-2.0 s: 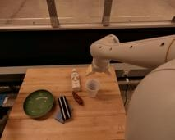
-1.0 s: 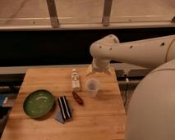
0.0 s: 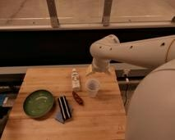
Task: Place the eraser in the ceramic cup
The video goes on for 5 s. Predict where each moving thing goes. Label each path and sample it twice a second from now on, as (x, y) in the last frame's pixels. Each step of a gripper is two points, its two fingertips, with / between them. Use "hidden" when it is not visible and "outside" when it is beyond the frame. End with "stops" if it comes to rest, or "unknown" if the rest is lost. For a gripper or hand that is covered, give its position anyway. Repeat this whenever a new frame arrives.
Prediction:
robot's right gripper: (89, 76)/(108, 74) (84, 77)/(103, 75) (69, 86)/(88, 79) (58, 94)/(77, 86) (54, 100)/(72, 90) (54, 101)/(71, 91) (53, 106)/(70, 95) (56, 107)/(72, 98) (55, 109)/(72, 101) (60, 108)/(66, 105) (63, 104)/(64, 103)

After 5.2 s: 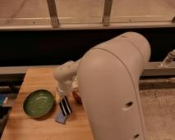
black and white striped eraser: (65, 104) (70, 94) (77, 83) (80, 78) (82, 76) (83, 76) (85, 76) (87, 75) (90, 75) (92, 75) (93, 77)
robot's right gripper: (63, 101)/(64, 100) (68, 91)/(69, 91) (77, 79)/(78, 79) (81, 72)/(82, 72) (81, 73)/(82, 73) (83, 72)/(84, 72) (84, 73)/(85, 73) (87, 71)/(88, 71) (93, 70)/(94, 70) (93, 71)/(94, 71) (92, 73)/(93, 73)

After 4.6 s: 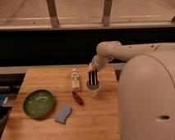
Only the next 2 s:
black and white striped eraser: (93, 75) (93, 77) (93, 79) (93, 82) (94, 85)
robot's right gripper: (93, 71)/(94, 71) (92, 74)/(93, 74) (88, 76)/(97, 75) (85, 76)/(99, 76) (84, 75)/(100, 75)

